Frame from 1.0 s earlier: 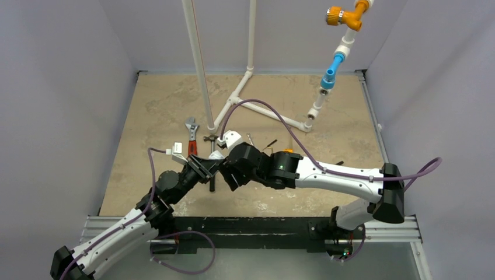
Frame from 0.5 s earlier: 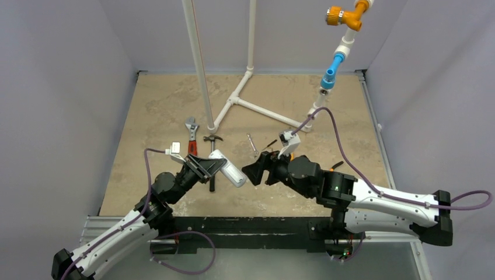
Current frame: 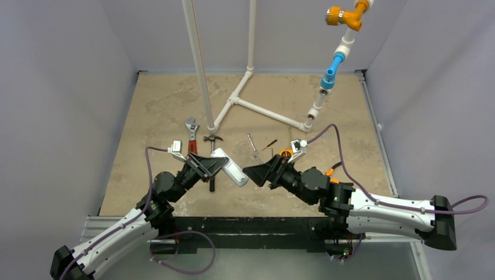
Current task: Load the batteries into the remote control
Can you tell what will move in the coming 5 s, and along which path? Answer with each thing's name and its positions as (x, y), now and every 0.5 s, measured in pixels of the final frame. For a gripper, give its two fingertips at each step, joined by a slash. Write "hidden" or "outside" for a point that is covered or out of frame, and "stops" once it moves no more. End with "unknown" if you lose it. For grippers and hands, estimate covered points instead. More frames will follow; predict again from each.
white remote control: (230, 167) (229, 167) (229, 167) (229, 167) (229, 167) (227, 166) (230, 167) (229, 167) (229, 167) (234, 166) (247, 168)
robot's left gripper: (227, 159)/(227, 158) (227, 159)/(227, 157) (227, 159)/(227, 157) (227, 159)/(227, 157) (227, 159)/(227, 158) (226, 158)/(226, 156) (227, 159)/(227, 157) (228, 159)/(228, 157) (228, 159)/(228, 157) (226, 166)/(229, 159) (208, 177)/(219, 171)
robot's right gripper: (243, 169)/(254, 168) (240, 172)/(250, 172) (236, 174)/(245, 174) (235, 173)/(242, 174) (237, 171)/(240, 173) (234, 170)/(239, 171) (240, 171)/(248, 172) (234, 175)/(239, 175) (234, 174)/(236, 174) (239, 172)/(241, 171) (249, 174)/(254, 171)

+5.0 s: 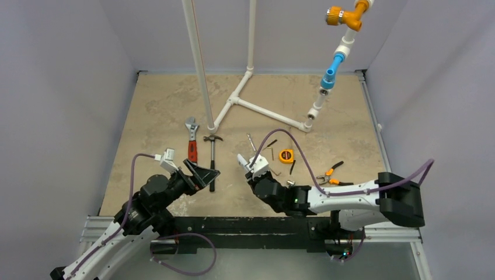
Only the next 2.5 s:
robot's left gripper: (207, 177)/(218, 171) (204, 179)/(217, 174) (204, 180)/(217, 174) (204, 180)/(217, 175) (197, 180)/(214, 178) (186, 180)/(204, 177)
robot's right gripper: (249, 175)/(254, 171) (252, 178)/(255, 174) (249, 185)/(255, 178) (236, 193)/(250, 178) (261, 159)/(279, 155) (294, 154)/(313, 158)

